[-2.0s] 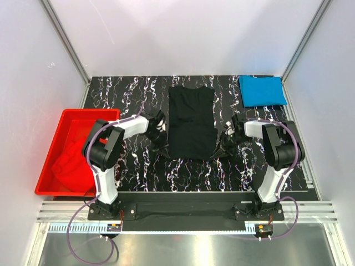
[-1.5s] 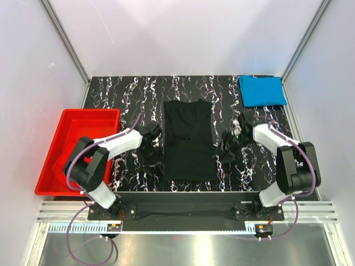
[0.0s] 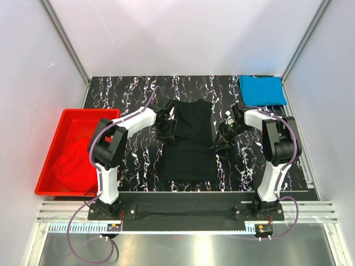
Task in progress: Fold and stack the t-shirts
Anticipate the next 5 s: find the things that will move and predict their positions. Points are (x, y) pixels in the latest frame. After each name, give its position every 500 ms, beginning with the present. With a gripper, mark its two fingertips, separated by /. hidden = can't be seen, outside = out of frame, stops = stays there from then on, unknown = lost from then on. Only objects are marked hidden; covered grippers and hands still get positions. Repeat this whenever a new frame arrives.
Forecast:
robot's left gripper: (167, 142)/(173, 143) (167, 142)/(167, 142) (163, 143)/(165, 143) (162, 134)/(166, 134) (171, 144)/(171, 144) (167, 142)/(167, 142) (167, 133)/(168, 133) (163, 137)/(163, 137) (161, 132)/(162, 131) (154, 137)/(155, 136) (149, 156)/(159, 155)
robot's right gripper: (212, 147)/(216, 149) (212, 141)/(212, 141) (210, 136)/(211, 137) (211, 125)/(215, 127) (203, 133)/(203, 133) (210, 134)/(210, 134) (209, 128)/(209, 128) (211, 133)/(211, 133) (209, 127)/(209, 127) (211, 136)/(211, 136) (212, 146)/(221, 150)

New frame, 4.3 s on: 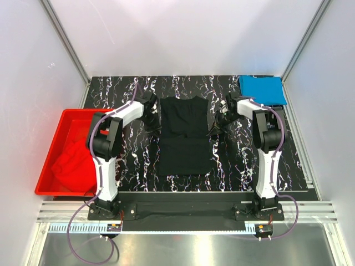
robot's left gripper: (158, 137)/(159, 136) (144, 142)/(151, 141) (151, 167)/(162, 167) (157, 158)/(168, 163) (146, 136)/(157, 142) (141, 133)/(153, 137) (137, 138)/(149, 141) (138, 141)/(150, 147) (145, 145)/(155, 153) (156, 151)/(162, 160) (162, 161)/(165, 172)
robot's right gripper: (208, 135)/(208, 135) (214, 137)/(222, 140) (209, 169)/(220, 173) (195, 162)/(211, 156) (204, 164)/(213, 148) (212, 189)/(211, 172) (210, 185)/(208, 169) (205, 181)/(204, 169) (208, 178)/(208, 165) (209, 173)/(209, 171) (212, 168)/(212, 168)

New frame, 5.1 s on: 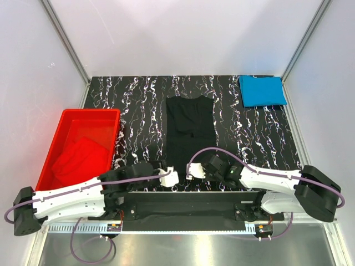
black t-shirt: (191, 136) (191, 136) (191, 136) (192, 137) (193, 137) (192, 138) (192, 141) (190, 139) (188, 136) (188, 133) (190, 128)
robot's left gripper: (164, 163)/(166, 174) (171, 173)/(170, 185) (174, 171)/(173, 181) (172, 173)/(172, 178) (172, 175)/(172, 175) (169, 170)/(169, 170) (165, 172)/(165, 172) (171, 158)/(171, 158) (171, 139)/(171, 139) (173, 118)/(173, 118) (177, 105)/(177, 105)
robot's right gripper: (212, 169)/(212, 168) (212, 170)/(212, 170) (212, 171)/(212, 170) (214, 171)/(214, 170) (216, 171)/(216, 171) (208, 169)/(209, 169) (210, 175)/(210, 174) (204, 163)/(204, 163) (203, 151)/(203, 151) (206, 137)/(207, 137) (206, 125)/(206, 125)

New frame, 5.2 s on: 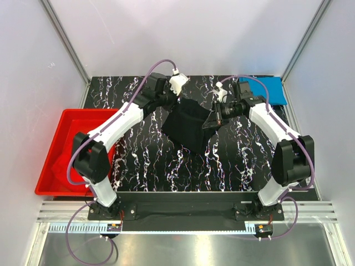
black t-shirt: (191, 126) (196, 121) (204, 112) (211, 112) (213, 114) (215, 114) (215, 115) (215, 115) (213, 121) (207, 137) (204, 145)
robot's left gripper: (177, 103)/(177, 103) (188, 91)/(188, 91) (209, 84)/(209, 84) (222, 87)/(222, 87) (228, 90)/(228, 90) (220, 83)/(232, 91) (179, 51)/(196, 55) (164, 97)/(177, 100) (150, 120)/(163, 123) (148, 124)/(161, 126) (171, 117)/(183, 119)
robot's right gripper: (204, 127)/(204, 127) (210, 118)/(210, 118) (223, 119)/(223, 119) (227, 127)/(227, 128) (230, 130)/(230, 130) (231, 131)/(233, 132) (236, 118)/(248, 127) (212, 96)/(215, 97) (201, 112)/(202, 112) (196, 144)/(202, 142) (219, 126)/(232, 131)

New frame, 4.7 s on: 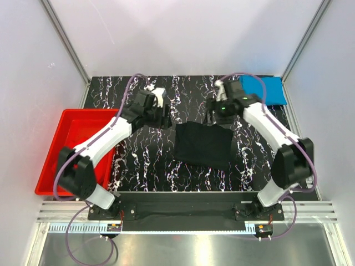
black t-shirt: (204, 145) (204, 145) (204, 145) (204, 145) (204, 145) (203, 143) (201, 142) (200, 139) stops
robot's left gripper: (159, 122)/(171, 124) (182, 116)/(194, 118) (182, 118)/(193, 120) (186, 121)/(193, 122) (192, 122)/(192, 122) (185, 119)/(185, 119) (178, 120)/(178, 120) (177, 115)/(179, 115) (158, 114)/(169, 115) (179, 127)/(189, 129) (206, 148)/(213, 162)
robot's right gripper: (204, 124)/(217, 124) (226, 126)/(238, 133) (228, 127)/(237, 133) (229, 130)/(236, 136) (231, 132)/(231, 132) (232, 127)/(232, 127) (227, 122)/(227, 122) (225, 119)/(226, 120) (224, 118)/(238, 125) (220, 122)/(232, 130) (230, 124)/(243, 133)

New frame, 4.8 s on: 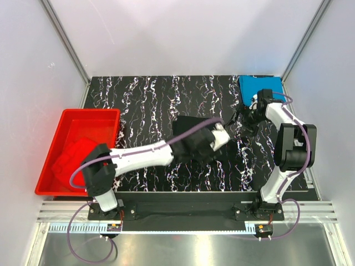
black t-shirt: (199, 138) (199, 138) (199, 138) (199, 138) (199, 137) (199, 137) (199, 137) (199, 137) (199, 137) (201, 137) (213, 129)
robot's left gripper: (200, 143)/(208, 155) (210, 156)/(215, 170) (216, 156)/(219, 167) (216, 156)/(216, 156) (215, 150)/(215, 150) (214, 149)/(214, 149) (214, 147)/(214, 147) (213, 145)/(213, 145) (213, 145)/(213, 145) (212, 143)/(213, 146) (183, 130)/(193, 138)
robot's right gripper: (227, 126)/(240, 135) (234, 122)/(247, 132) (233, 123)/(244, 134) (230, 122)/(240, 134) (225, 122)/(233, 134) (221, 126)/(228, 139) (218, 127)/(225, 139) (217, 128)/(223, 138) (216, 125)/(221, 134) (219, 129)/(219, 129) (230, 115)/(230, 115)

